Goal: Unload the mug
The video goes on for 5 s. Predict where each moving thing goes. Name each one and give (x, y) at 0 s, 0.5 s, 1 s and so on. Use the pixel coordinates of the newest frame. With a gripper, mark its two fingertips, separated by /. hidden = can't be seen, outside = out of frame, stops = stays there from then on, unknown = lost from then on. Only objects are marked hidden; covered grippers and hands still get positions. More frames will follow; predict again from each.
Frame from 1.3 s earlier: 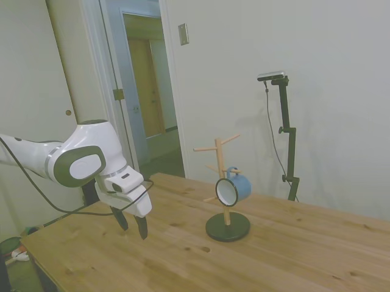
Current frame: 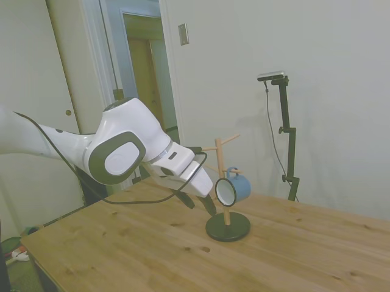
gripper: (213, 213)/(193, 206) (232, 207)/(212, 200) (245, 207)/(224, 200) (249, 203)/(228, 195) (256, 198)/(236, 191) (258, 199)/(237, 193) (260, 203)/(239, 197) (255, 200)/(242, 196) (249, 197)/(245, 196) (247, 193)/(247, 193) (241, 188)/(241, 188)

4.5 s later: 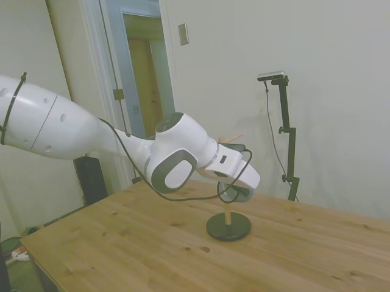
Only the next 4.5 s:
blue mug: (236, 187) (230, 186) (228, 185) (230, 185) (243, 187) (245, 231) (219, 262) (210, 274) (210, 277) (210, 277)
gripper: (247, 193)/(247, 193) (241, 188)/(241, 188) (238, 183)/(238, 183) (241, 186)/(241, 186) (254, 188)/(254, 188) (265, 238)/(265, 238) (228, 272)/(228, 272) (222, 285)/(222, 285) (222, 287)/(222, 287) (222, 281)/(216, 275)

